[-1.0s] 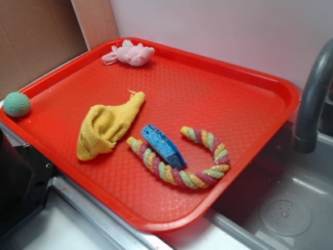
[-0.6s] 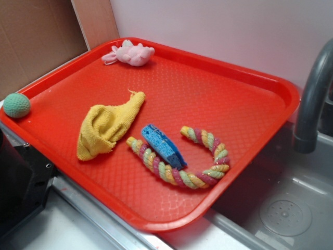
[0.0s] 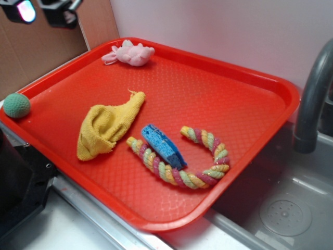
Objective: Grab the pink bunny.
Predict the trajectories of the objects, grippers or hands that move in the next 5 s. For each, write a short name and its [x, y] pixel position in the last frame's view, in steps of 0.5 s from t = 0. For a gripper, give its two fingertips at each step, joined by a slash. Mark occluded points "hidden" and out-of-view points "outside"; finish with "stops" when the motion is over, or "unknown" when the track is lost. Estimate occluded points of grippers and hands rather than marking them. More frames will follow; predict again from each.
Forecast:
pink plush bunny: [131, 54] [131, 54] [131, 54] [132, 54] [134, 55] [135, 60] [97, 61] [83, 64] [86, 73] [86, 74] [91, 72]
black two-finger gripper: [30, 23]/[54, 26] [38, 27]/[64, 25] [58, 37]/[85, 28] [83, 50]/[106, 36] [100, 60]/[122, 51] [109, 59]/[121, 55] [79, 35]/[87, 34] [74, 33]/[89, 31] [72, 51]/[97, 44] [61, 68]/[85, 56] [81, 79]/[100, 70]

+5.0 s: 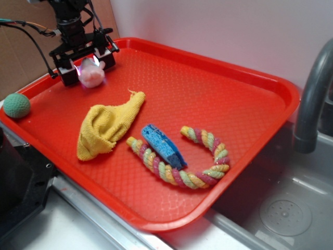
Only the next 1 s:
pink plush bunny: [91, 72] [73, 39] [74, 2]
black two-finger gripper: [81, 79]/[100, 70] [67, 43]/[87, 39] outside

